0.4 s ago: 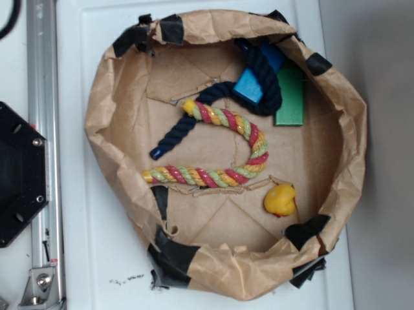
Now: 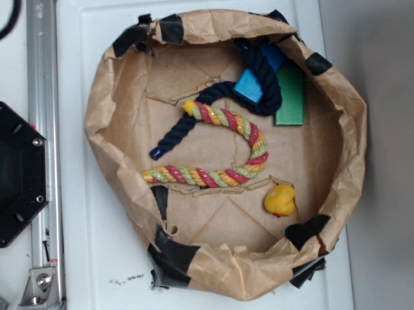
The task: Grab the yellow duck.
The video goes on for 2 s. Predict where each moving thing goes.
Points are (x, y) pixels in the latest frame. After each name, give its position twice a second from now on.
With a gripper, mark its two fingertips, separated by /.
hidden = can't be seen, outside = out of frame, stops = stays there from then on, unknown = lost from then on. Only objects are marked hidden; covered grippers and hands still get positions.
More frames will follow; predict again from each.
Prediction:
black robot gripper: outside (159, 129)/(157, 199) (269, 134)/(259, 200) (297, 167)/(269, 221) (298, 174)/(269, 220)

